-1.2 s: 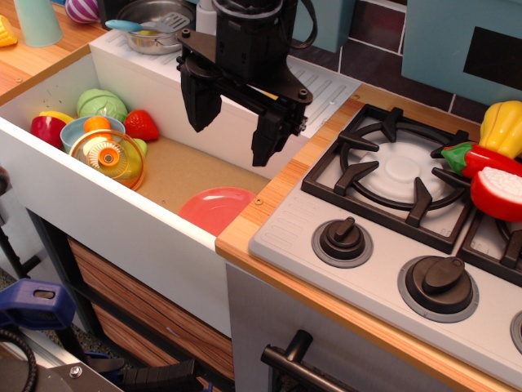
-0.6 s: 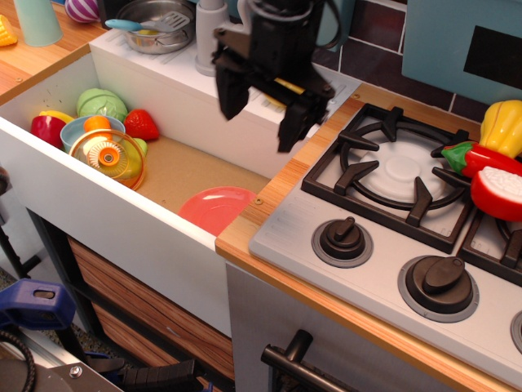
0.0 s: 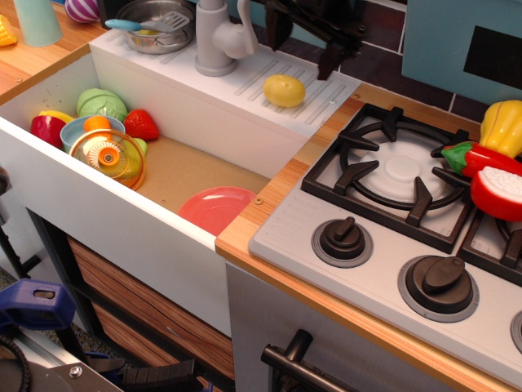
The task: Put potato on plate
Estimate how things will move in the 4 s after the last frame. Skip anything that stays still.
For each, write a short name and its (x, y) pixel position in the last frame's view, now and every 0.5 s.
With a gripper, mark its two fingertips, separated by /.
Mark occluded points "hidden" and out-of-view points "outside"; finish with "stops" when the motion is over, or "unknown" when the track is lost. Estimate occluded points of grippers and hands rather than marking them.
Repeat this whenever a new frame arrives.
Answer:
yellow toy potato: (284, 91) (284, 91) (284, 91) (282, 91) (280, 90) (255, 98) (222, 122) (215, 152) (218, 167)
black robot gripper: (273, 50)/(322, 79) (261, 54)/(306, 80) (245, 73)/(290, 94) (255, 84)/(298, 104) (262, 89)/(301, 107) (239, 98)/(278, 116) (206, 122)/(248, 140) (199, 151)/(241, 169) (201, 165)/(243, 185)

